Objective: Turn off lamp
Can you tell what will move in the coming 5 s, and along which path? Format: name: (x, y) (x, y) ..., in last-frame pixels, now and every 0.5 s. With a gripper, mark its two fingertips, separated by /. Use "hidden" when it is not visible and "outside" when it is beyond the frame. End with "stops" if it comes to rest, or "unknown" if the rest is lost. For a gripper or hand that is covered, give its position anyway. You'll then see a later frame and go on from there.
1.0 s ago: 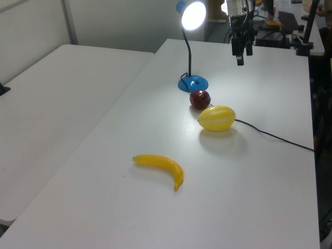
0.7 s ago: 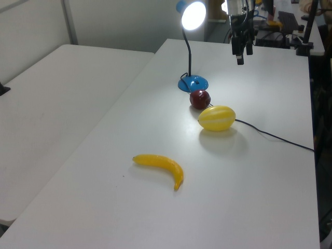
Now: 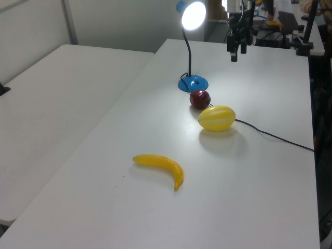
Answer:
gripper: (244, 55)/(235, 62) (224, 68)/(223, 69) (210, 71)/(210, 71) (202, 72)/(202, 72) (198, 76)/(198, 76) (197, 78)/(197, 78) (196, 81)/(196, 81) (196, 81)/(196, 81) (197, 81)/(197, 82) (199, 83)/(198, 83) (206, 91)/(206, 91)

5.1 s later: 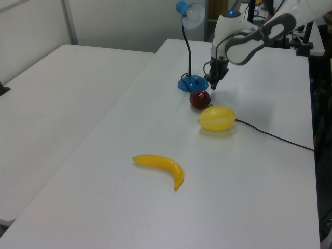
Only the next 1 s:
gripper: (213, 90)/(213, 90) (233, 76)/(231, 77) (241, 66)/(235, 74)

